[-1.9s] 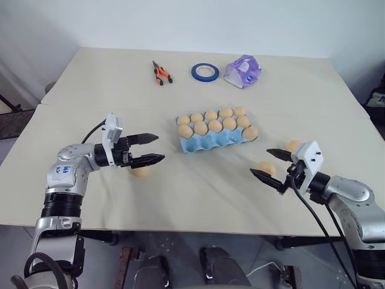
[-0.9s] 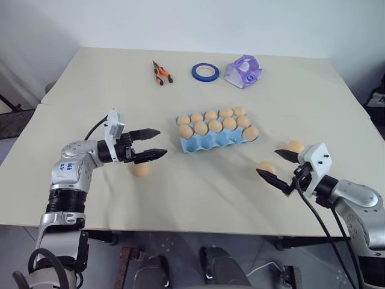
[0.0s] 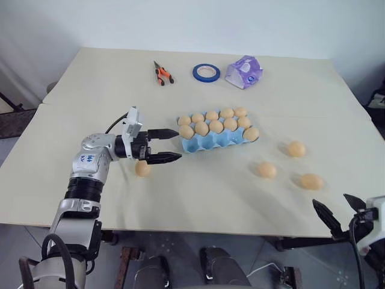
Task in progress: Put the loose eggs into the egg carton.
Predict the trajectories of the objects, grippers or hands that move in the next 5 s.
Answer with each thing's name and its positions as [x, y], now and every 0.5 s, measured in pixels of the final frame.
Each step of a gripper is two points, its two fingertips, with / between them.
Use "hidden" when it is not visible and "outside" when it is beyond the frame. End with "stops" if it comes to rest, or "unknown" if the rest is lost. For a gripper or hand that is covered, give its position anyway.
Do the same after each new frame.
brown egg: [266, 170] [266, 170] [266, 170] [266, 170] [266, 170] [266, 170] [265, 166] [256, 147] [247, 128] [238, 133] [237, 136]
left gripper: [179, 134]/[182, 155] [184, 141]/[184, 164] [190, 148]/[189, 172] [189, 148]/[189, 172] [188, 148]/[189, 172] [187, 146]/[188, 170] [185, 145]/[188, 169] [184, 144]/[187, 168] stops
right gripper: [343, 194]/[312, 199] [351, 194]/[318, 197] [327, 175]/[299, 176] [320, 164]/[292, 169] [304, 156]/[277, 163] [278, 155]/[254, 163] [272, 157]/[250, 164] [262, 139]/[244, 145] [253, 122]/[238, 127] [243, 121]/[224, 131] [283, 148]/[259, 160]

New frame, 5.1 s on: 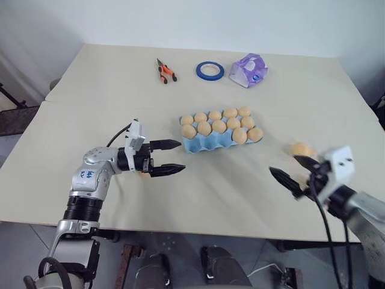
brown egg: [312, 182] [312, 182] [313, 184] [317, 177] [320, 168] [299, 149] [245, 134] [222, 130] [223, 139] stops
right gripper: [293, 155]/[269, 167] [348, 191]/[318, 199] [329, 176]/[301, 179] [326, 169]/[300, 171] [329, 161]/[304, 163] [307, 143]/[286, 146] [252, 128]/[234, 132] [230, 120]/[212, 127] [235, 117]/[214, 131] [309, 152]/[283, 164] [346, 174]/[316, 181]

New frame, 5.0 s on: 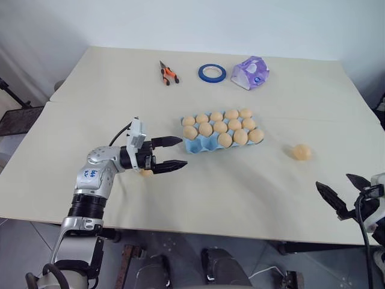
brown egg: [301, 152] [300, 151] [300, 151] [303, 144] [274, 135] [240, 138] [207, 141] stops
brown egg: [146, 168] [142, 169] [142, 169] [142, 169] [142, 169] [142, 169] [142, 169] [143, 169] [142, 169] [142, 169] [138, 166]
left gripper: [183, 140]/[188, 162] [182, 138]/[186, 160] [175, 141]/[182, 163] [176, 140]/[182, 162] [167, 139]/[175, 160] [157, 137]/[167, 158] [147, 135]/[159, 155] [118, 151]/[134, 169] [87, 176]/[109, 191] [127, 155]/[144, 170] [143, 154]/[156, 170]
right gripper: [346, 174]/[316, 181] [323, 141]/[296, 142] [304, 140]/[283, 144] [306, 134]/[291, 138] [278, 123]/[261, 129] [247, 120]/[230, 132] [216, 118]/[199, 135] [242, 125]/[229, 145] [261, 141]/[252, 160] [256, 143]/[245, 162] [256, 146]/[244, 164]

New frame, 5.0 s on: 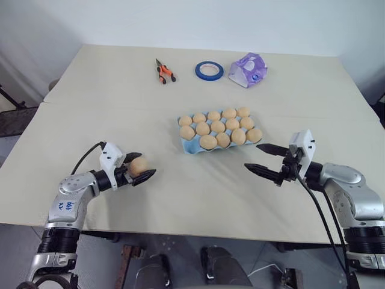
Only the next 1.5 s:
brown egg: [138, 166] [153, 157] [174, 146] [194, 141]
left gripper: [143, 154]/[156, 170] [162, 147]/[172, 160] [184, 137]/[192, 150] [202, 128]/[209, 144]
right gripper: [256, 146]/[244, 164] [263, 147]/[249, 165] [271, 149]/[255, 166] [280, 151]/[261, 167]

